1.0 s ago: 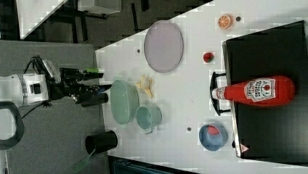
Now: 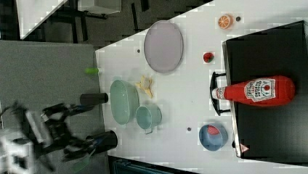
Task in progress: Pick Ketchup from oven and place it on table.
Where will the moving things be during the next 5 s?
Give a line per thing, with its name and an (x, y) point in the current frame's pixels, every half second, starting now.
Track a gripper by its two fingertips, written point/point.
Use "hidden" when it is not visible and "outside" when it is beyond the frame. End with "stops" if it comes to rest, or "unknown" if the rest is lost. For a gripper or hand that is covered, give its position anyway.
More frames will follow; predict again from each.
red ketchup bottle: (257, 91) (257, 91) (257, 91) (257, 91) (257, 92) (253, 91) (233, 86) (205, 84) (158, 88) (113, 91) (147, 96)
black robot gripper: (94, 107)/(103, 140) (164, 97)/(170, 133) (233, 88)/(237, 126) (251, 80)/(252, 115) (257, 78)/(257, 110) (256, 76)/(256, 105) (234, 70)/(235, 101) (204, 67)/(208, 97) (155, 75)/(164, 96) (110, 82)/(123, 95) (145, 87)/(156, 100)

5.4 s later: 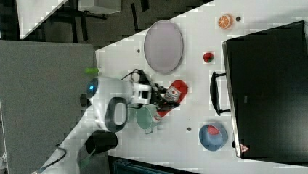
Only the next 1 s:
red ketchup bottle: (172, 99) (181, 101) (190, 104)
black robot gripper: (169, 91)/(180, 104) (154, 84)/(164, 99) (138, 78)/(149, 93)

